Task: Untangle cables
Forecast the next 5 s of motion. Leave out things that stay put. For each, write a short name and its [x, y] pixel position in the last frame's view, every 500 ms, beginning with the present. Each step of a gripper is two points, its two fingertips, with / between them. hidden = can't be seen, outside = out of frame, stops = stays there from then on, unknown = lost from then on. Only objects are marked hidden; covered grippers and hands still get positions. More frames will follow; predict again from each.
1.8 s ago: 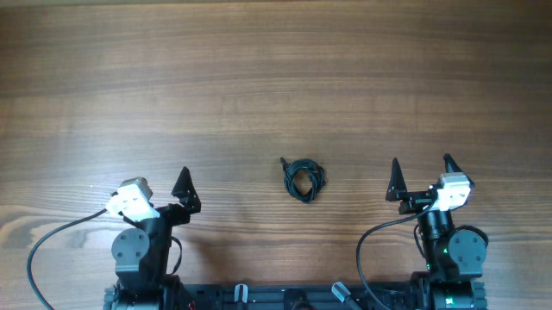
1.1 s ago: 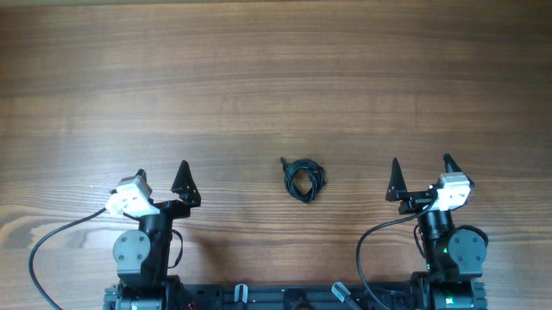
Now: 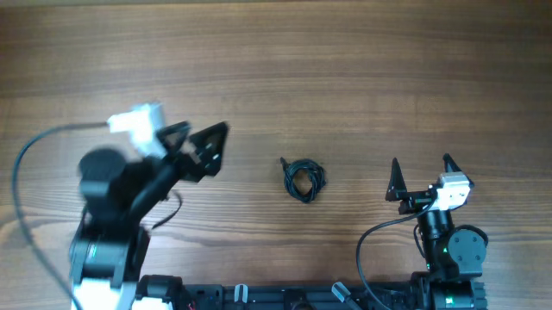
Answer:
black cable bundle: [304, 179] [304, 179] [289, 169] [277, 161] [277, 161] [274, 156] [279, 158] [288, 167] [286, 173] [279, 167] [287, 158]
robot's left gripper: [189, 123]/[225, 124] [283, 160]/[319, 166] [287, 174]/[290, 177] [266, 167]/[299, 149] [259, 147]/[277, 155] [263, 157]/[263, 157] [253, 128]/[253, 128] [267, 165]/[267, 165] [247, 185]/[248, 185] [260, 161]/[260, 161] [269, 155]/[269, 155]
robot's right gripper: [395, 159]/[443, 155] [395, 159]/[443, 155] [395, 159]/[443, 155] [395, 159]/[443, 155] [395, 159]/[443, 155] [395, 159]/[443, 155] [391, 160]/[438, 155] [390, 161]/[436, 155] [390, 161]/[436, 155] [369, 175]/[389, 162] [358, 128]/[381, 125]

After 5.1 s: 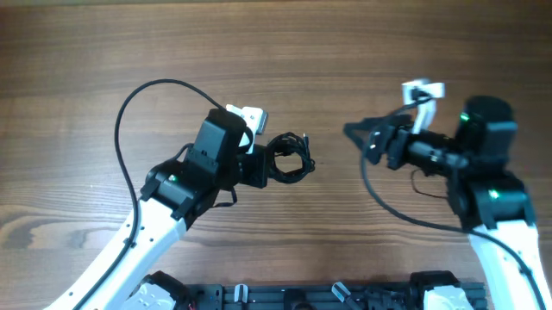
black cable bundle: [289, 158] [289, 159] [289, 139] [275, 147] [260, 148] [253, 150] [270, 146] [275, 147] [274, 145] [258, 135] [240, 131]
robot's left gripper: [270, 156]/[270, 156] [272, 158]/[272, 158] [267, 141]/[268, 141] [244, 139]/[244, 139] [244, 143]/[244, 144] [241, 126]/[241, 126] [229, 129]/[260, 125] [243, 146]/[266, 165] [266, 148]/[266, 148] [235, 129]/[235, 129] [226, 128]/[226, 128]
robot's right gripper: [344, 129]/[361, 123] [305, 156]/[306, 155] [314, 135]/[314, 135] [272, 150]/[287, 135] [268, 152]/[279, 142] [258, 167]/[259, 167] [272, 160]/[273, 160] [290, 161]/[290, 160] [286, 173]/[288, 169] [253, 142]/[279, 128] [267, 130]/[269, 130]

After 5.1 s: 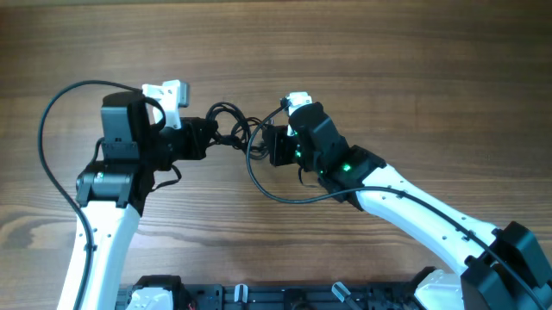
black cable bundle: [237, 131] [236, 126] [254, 145] [254, 176] [256, 191] [253, 165] [250, 145] [251, 142] [262, 130] [262, 134] [265, 139]
robot's left gripper: [213, 123]/[213, 123] [217, 116]/[217, 116] [246, 108]/[247, 109] [222, 134]/[253, 130] [216, 201]/[236, 183] [248, 206]/[248, 205] [229, 146]/[230, 146] [233, 148]/[234, 148] [214, 143]/[240, 128] [254, 130]/[267, 123] [254, 142]/[262, 138]
robot's right gripper: [267, 135]/[270, 135] [278, 130]/[297, 134] [281, 149]/[301, 156] [292, 151]/[323, 140] [296, 146]/[329, 142] [298, 146]/[332, 143] [272, 149]/[290, 145] [261, 151]/[262, 150] [270, 131]/[270, 131] [268, 133]/[269, 133] [269, 140]/[269, 139]

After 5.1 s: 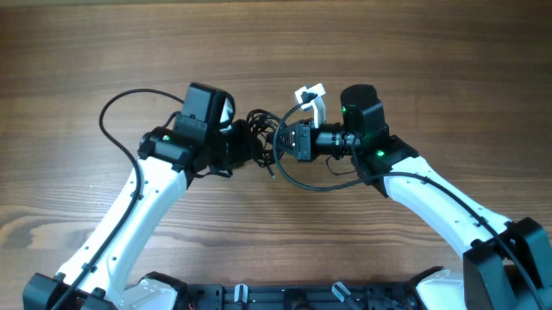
black cable bundle: [266, 139] [275, 130] [290, 124] [292, 133] [262, 146] [283, 152] [269, 162] [251, 162] [248, 160] stops
robot's left gripper: [252, 149]/[261, 145] [255, 143]/[255, 143] [220, 149]/[262, 147] [287, 138]/[289, 137] [265, 118]/[265, 118] [274, 104]/[274, 104] [240, 113]/[240, 113] [247, 106]/[247, 106] [189, 141]/[212, 107] [231, 144]/[244, 123] [216, 119]/[216, 119]
robot's right gripper: [269, 138]/[269, 138] [287, 130]/[287, 130] [301, 114]/[301, 114] [292, 124]/[293, 124] [300, 128]/[323, 139] [274, 126]/[296, 109] [299, 127]/[301, 128] [292, 146]/[316, 148] [293, 149]/[321, 151] [296, 146]/[327, 149] [296, 146]/[328, 149]

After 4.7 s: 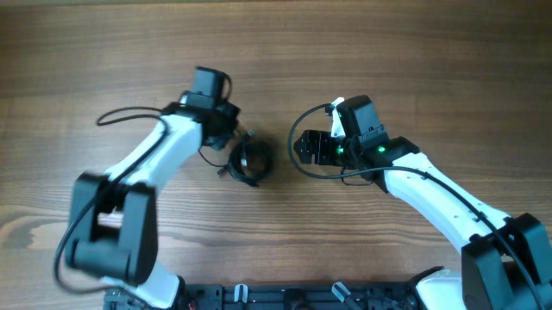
black cable bundle: [248, 160] [248, 157] [255, 153] [268, 148] [278, 144] [293, 153] [331, 197] [316, 150] [300, 120] [266, 113] [270, 108]
robot's left gripper: [232, 127]/[232, 126] [192, 169]/[220, 152] [229, 172]/[246, 151] [238, 163]/[239, 162] [260, 147]/[260, 147] [277, 155]/[277, 155] [311, 191]/[312, 192] [290, 129]/[290, 130] [286, 124]/[286, 124] [224, 113]/[224, 113] [257, 104]/[257, 104]
robot's right gripper: [296, 146]/[328, 149] [296, 146]/[329, 149] [297, 146]/[332, 149] [307, 135]/[338, 136] [310, 122]/[324, 116] [293, 89]/[293, 89] [342, 97]/[362, 111] [330, 130]/[352, 120] [327, 134]/[330, 133] [364, 115]/[365, 114] [281, 146]/[296, 124]

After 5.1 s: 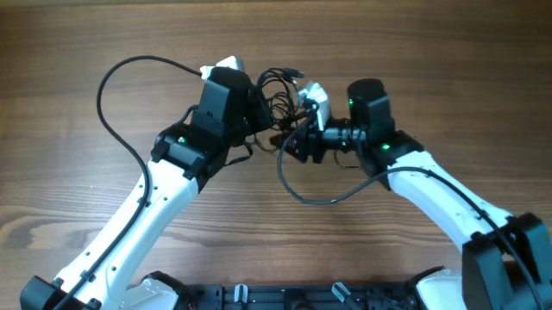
black cable bundle: [275, 108] [219, 127] [257, 123] [267, 126] [267, 119] [271, 126] [275, 133] [311, 93] [311, 100] [299, 96] [286, 93]
robot's left gripper: [264, 102]/[264, 102] [177, 122]/[177, 122] [247, 110]/[248, 110] [253, 130]/[253, 129] [237, 100]/[237, 100] [290, 101]/[290, 101] [226, 122]/[226, 122] [297, 80]/[297, 80] [292, 81]/[292, 81] [286, 73]/[286, 72] [274, 64]/[274, 63]
robot's right gripper: [272, 140]/[281, 126] [378, 113]/[378, 113] [292, 131]/[302, 122] [324, 94]/[324, 94] [386, 125]/[401, 140] [307, 134]/[321, 126] [370, 117]/[370, 117] [352, 119]/[371, 118] [343, 109]/[364, 110] [273, 89]/[297, 66] [271, 81]/[271, 81]

